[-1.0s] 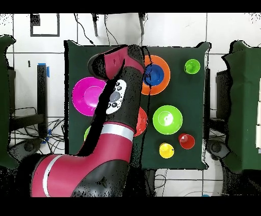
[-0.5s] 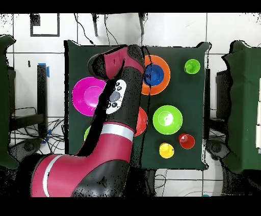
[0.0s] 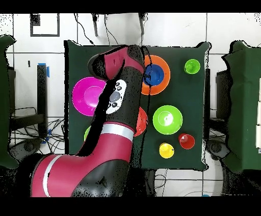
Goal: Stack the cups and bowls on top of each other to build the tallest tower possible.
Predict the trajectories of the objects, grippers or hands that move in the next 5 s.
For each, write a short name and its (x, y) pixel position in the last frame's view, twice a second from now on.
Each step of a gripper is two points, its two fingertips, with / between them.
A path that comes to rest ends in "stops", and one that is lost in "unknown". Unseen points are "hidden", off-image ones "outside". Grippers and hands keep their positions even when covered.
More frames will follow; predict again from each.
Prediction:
gripper: (140, 79)/(147, 77) (140, 81)/(147, 78) (140, 81)/(147, 79) (140, 81)/(146, 79) (143, 82)/(143, 82) (143, 82)/(143, 82) (143, 82)/(143, 82) (140, 84)/(146, 81) (140, 84)/(146, 81) (143, 82)/(143, 82) (143, 81)/(143, 81)

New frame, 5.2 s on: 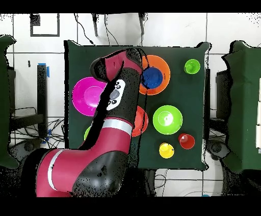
gripper: (143, 81)/(143, 81) (141, 82)/(146, 80) (141, 82)/(147, 80) (141, 82)/(147, 80) (141, 82)/(147, 80) (141, 82)/(148, 80) (142, 82)/(148, 80) (143, 82)/(148, 80) (145, 81)/(145, 81) stops

